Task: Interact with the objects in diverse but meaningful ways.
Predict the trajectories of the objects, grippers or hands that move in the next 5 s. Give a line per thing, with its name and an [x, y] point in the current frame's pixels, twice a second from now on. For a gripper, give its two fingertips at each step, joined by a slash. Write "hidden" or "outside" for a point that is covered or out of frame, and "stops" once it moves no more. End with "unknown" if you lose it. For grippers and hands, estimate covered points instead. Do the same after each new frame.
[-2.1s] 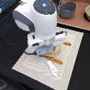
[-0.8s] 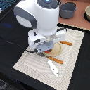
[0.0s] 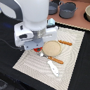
red toy tomato: [37, 47] [29, 54] [29, 56] [30, 57] [32, 58] [30, 61] [31, 61] [29, 63] stops
gripper: [33, 46]/[38, 45] [25, 53]/[30, 52] [22, 59]/[27, 58] [27, 56]/[32, 55] [29, 56]/[33, 55] [27, 59]/[32, 58] [27, 60]/[32, 58] [25, 61]/[29, 59] [24, 60]/[29, 58] [29, 54]/[33, 52] [33, 43]/[39, 41]

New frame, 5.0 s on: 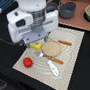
white toy fish: [53, 68] [53, 68] [53, 68] [53, 68] [53, 68] [53, 68] [53, 68] hidden hidden [50, 68] [57, 57]
gripper: [33, 43]/[39, 41] [42, 38]/[47, 36] [49, 35]/[52, 33] [52, 38]/[57, 35] [53, 45]/[58, 43] [54, 53]/[59, 52] [52, 64]/[58, 63] [50, 71]/[55, 71] [47, 70]/[52, 71] [47, 70]/[52, 71] [55, 60]/[60, 61]

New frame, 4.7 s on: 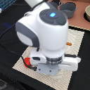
white toy fish: [51, 67] [61, 50] [67, 38] [64, 38] [59, 42] [53, 45] [53, 46] stops
gripper: [50, 69]/[55, 70] [58, 53]/[64, 53] [65, 38]/[71, 38] [64, 39]/[70, 39] [56, 44]/[61, 44] [51, 46]/[55, 47] [51, 48]/[55, 48] [54, 47]/[59, 47] [61, 33]/[66, 32] [59, 26]/[63, 24] [53, 24]/[57, 23]

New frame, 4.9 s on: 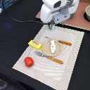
gripper: [54, 24]/[58, 23] [49, 25]/[52, 23] [44, 29]/[48, 28] [38, 36]/[42, 35] [36, 39]/[39, 36] [37, 39]/[38, 36] [35, 42]/[36, 39] [32, 45]/[34, 42] [33, 45]/[35, 41] [34, 45]/[36, 42] [33, 47]/[35, 44]

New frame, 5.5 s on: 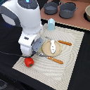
yellow butter box: [34, 45] [35, 38] [37, 36] [41, 39] [46, 43] [47, 51] [46, 62] [45, 66] stops
gripper: [33, 47]/[35, 44] [33, 40]/[35, 37] [36, 34]/[37, 30] [41, 37]/[43, 33] [45, 42]/[47, 38] [45, 53]/[47, 49] [44, 63]/[48, 60] [42, 66]/[45, 62] [45, 63]/[49, 59] [54, 48]/[57, 44] [61, 37]/[65, 34]

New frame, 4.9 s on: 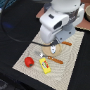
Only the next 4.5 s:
white toy fish: [53, 47] [53, 47] [53, 47] [53, 47] [53, 47] [53, 47] [55, 47] [59, 47] [61, 48] [70, 52]
gripper: [59, 38]/[64, 36] [63, 32]/[68, 31] [59, 34]/[64, 34] [57, 36]/[62, 36] [56, 39]/[60, 39] [54, 44]/[58, 45] [55, 46]/[59, 46] [55, 46]/[60, 46] [56, 46]/[60, 46] [65, 40]/[70, 40]

